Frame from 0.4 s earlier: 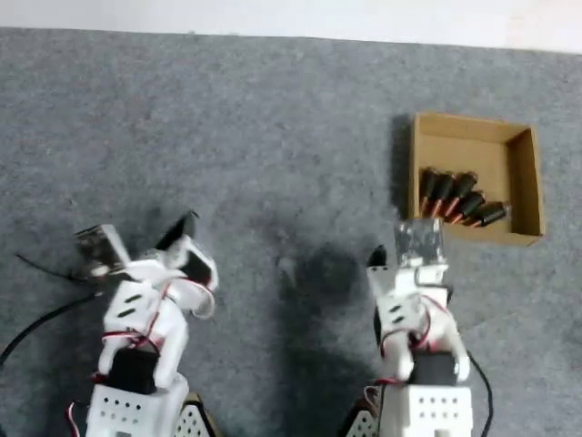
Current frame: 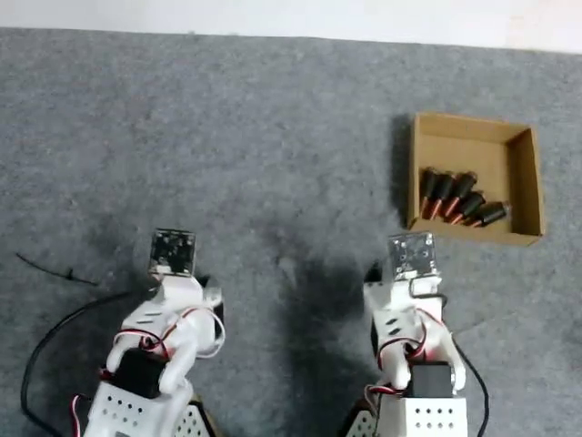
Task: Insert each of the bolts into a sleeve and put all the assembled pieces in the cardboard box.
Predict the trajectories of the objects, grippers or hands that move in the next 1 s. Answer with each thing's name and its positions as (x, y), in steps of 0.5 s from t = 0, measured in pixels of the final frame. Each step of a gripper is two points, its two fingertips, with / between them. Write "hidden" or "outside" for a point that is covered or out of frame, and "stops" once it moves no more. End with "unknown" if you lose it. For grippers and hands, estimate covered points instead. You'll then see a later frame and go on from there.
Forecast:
left gripper: (206, 278)/(198, 276) (194, 321)/(187, 320) (194, 321)/(187, 320)
right gripper: (376, 263)/(383, 264) (388, 316)/(395, 315) (388, 316)/(395, 315)

